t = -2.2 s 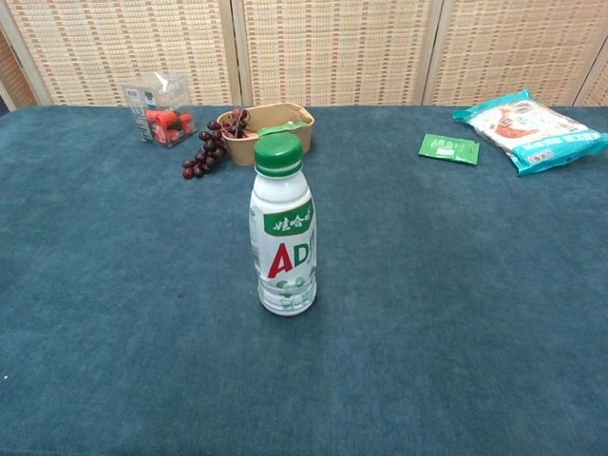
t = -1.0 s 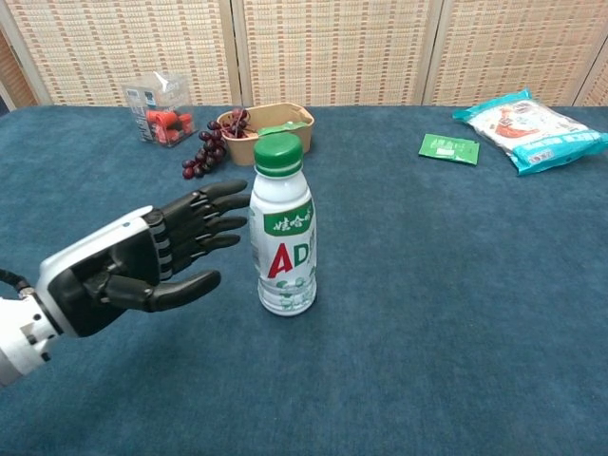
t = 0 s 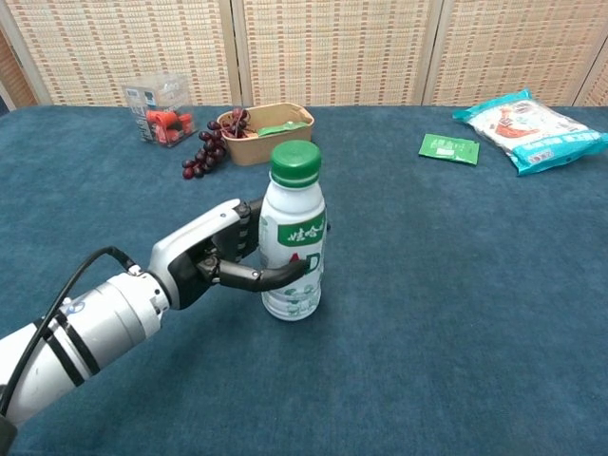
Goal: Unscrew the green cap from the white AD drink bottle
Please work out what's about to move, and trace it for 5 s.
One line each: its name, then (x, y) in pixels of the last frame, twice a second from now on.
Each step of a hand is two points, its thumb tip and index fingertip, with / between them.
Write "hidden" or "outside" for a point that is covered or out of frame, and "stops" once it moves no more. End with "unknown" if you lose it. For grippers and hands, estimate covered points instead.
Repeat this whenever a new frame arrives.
white AD drink bottle: (293, 245) (303, 251) (307, 248) (302, 243) (297, 241) (293, 240) (293, 240) stops
green bottle cap: (295, 160) (321, 165) (329, 159) (316, 149) (305, 147) (300, 147) (302, 149) (307, 150) (305, 150) (302, 150) (307, 154)
left hand: (308, 265)/(317, 208) (321, 264)/(327, 222) (327, 258)/(331, 224) (323, 249)/(324, 222) (320, 247)/(321, 220) (317, 247)/(318, 219) (317, 249)/(319, 221) (319, 250)/(321, 222) (319, 252)/(321, 225) (318, 255)/(321, 228) (320, 258)/(324, 232)
right hand: outside outside (481, 215)/(393, 130) (433, 226)/(350, 147) (399, 215)/(329, 145) (365, 186)/(320, 142) (378, 198)/(304, 117) (367, 213)/(292, 137) (354, 207)/(278, 132) (366, 205)/(294, 135) (389, 211)/(322, 144)

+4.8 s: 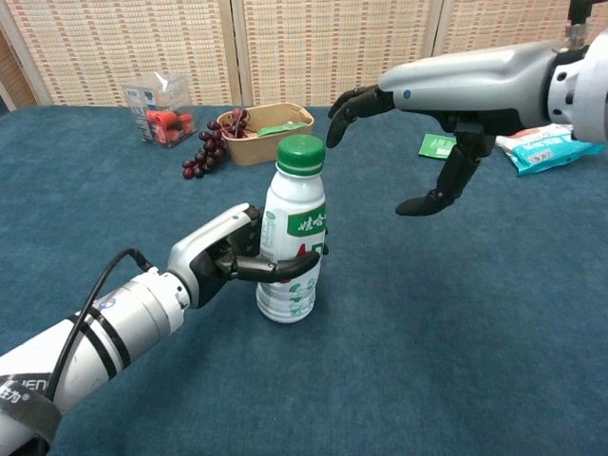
green bottle cap: (301, 152) (315, 158) (315, 167) (317, 168) (313, 168) (315, 168) (318, 165) (312, 164) (317, 164) (315, 167) (312, 167)
left hand: (317, 256)/(323, 230) (325, 261)/(325, 236) (326, 267)/(327, 241) (328, 269)/(332, 248) (327, 272)/(331, 250) (328, 273)/(331, 252) (329, 273)/(332, 254) (326, 274)/(330, 255) (328, 275)/(332, 257) stops
right hand: (397, 210)/(330, 145) (378, 213)/(310, 142) (367, 232)/(288, 156) (353, 245)/(265, 166) (384, 205)/(304, 124) (389, 231)/(306, 152) (374, 241)/(287, 162) (387, 211)/(307, 129) (373, 232)/(287, 149) (348, 207)/(280, 137) (337, 192)/(293, 146)

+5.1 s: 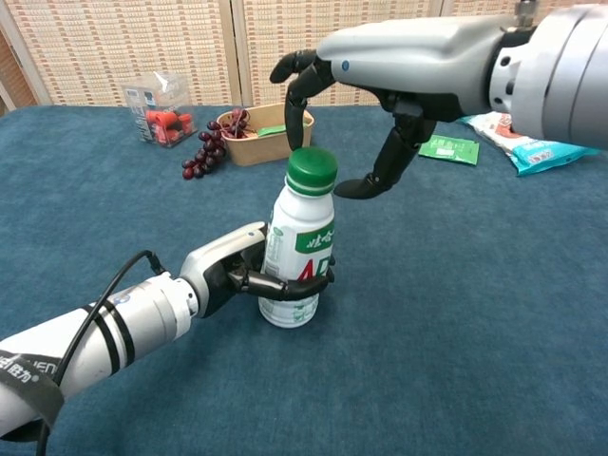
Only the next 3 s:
white AD drink bottle: (299, 252) (299, 250) (269, 237) (243, 233) (235, 254) (240, 260) (259, 249)
green bottle cap: (312, 167) (312, 161) (410, 106) (484, 197) (473, 245) (461, 279) (461, 279)
left hand: (327, 280)/(332, 261) (327, 281)/(332, 262) (296, 278)/(303, 254) (259, 273)/(265, 227) (218, 286)/(241, 217) (219, 288)/(255, 204) (226, 265)/(265, 182)
right hand: (335, 190)/(296, 149) (327, 179)/(296, 142) (424, 124)/(396, 87) (497, 214)/(467, 180) (491, 256)/(453, 214) (492, 271)/(422, 192) (498, 265)/(430, 185)

